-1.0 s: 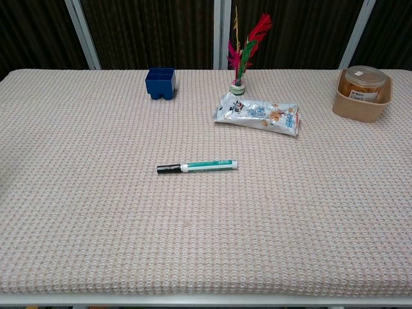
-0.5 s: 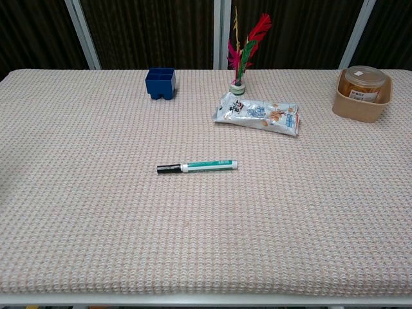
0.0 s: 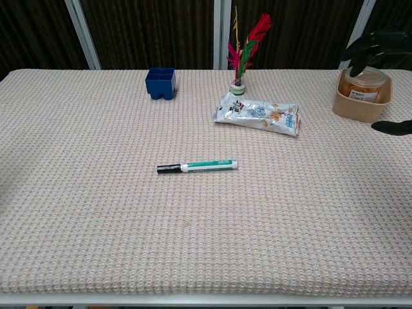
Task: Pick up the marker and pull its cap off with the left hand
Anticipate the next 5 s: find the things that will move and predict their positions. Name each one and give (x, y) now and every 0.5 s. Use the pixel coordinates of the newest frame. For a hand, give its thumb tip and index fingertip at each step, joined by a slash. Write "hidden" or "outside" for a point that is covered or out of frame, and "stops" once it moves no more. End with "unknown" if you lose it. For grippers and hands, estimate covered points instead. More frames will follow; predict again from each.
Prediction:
green and white marker: (205, 166) (205, 166) (205, 166) (205, 166) (205, 166) (204, 167) (203, 169) (205, 169) (209, 159) (211, 140) (206, 117)
black marker cap: (169, 169) (169, 169) (169, 169) (169, 169) (169, 169) (168, 169) (167, 170) (169, 171) (172, 160) (173, 137) (168, 113)
right robot hand: (372, 126)/(351, 75) (274, 148)/(250, 119) (246, 166)/(229, 143) (232, 170)/(220, 151) (223, 172)/(213, 158) (220, 174)/(211, 161) (219, 174)/(210, 163) (221, 174)/(212, 163) (224, 165)/(216, 154) (226, 148)/(218, 135) (221, 126)/(214, 113)

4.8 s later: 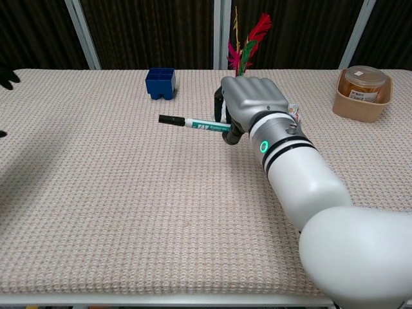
green and white marker: (210, 126) (201, 104) (196, 106) (194, 111) (193, 112) (193, 115) (193, 118) (194, 115) stops
black marker cap: (172, 120) (162, 101) (157, 104) (155, 109) (154, 110) (154, 114) (153, 117) (154, 116) stops
left robot hand: (6, 134)/(19, 81) (103, 124)/(110, 90) (132, 119)/(136, 91) (139, 118)/(141, 97) (142, 120)/(144, 105) (141, 119)/(143, 109) (140, 119)/(141, 110) (140, 121)/(138, 107) (145, 123)/(143, 107) (147, 124)/(146, 108) (147, 120)/(145, 108)
right robot hand: (225, 134)/(218, 122) (217, 114)/(210, 99) (212, 115)/(205, 101) (210, 119)/(202, 106) (209, 120)/(201, 107) (208, 122)/(200, 110) (207, 124)/(200, 112) (209, 122)/(201, 110) stops

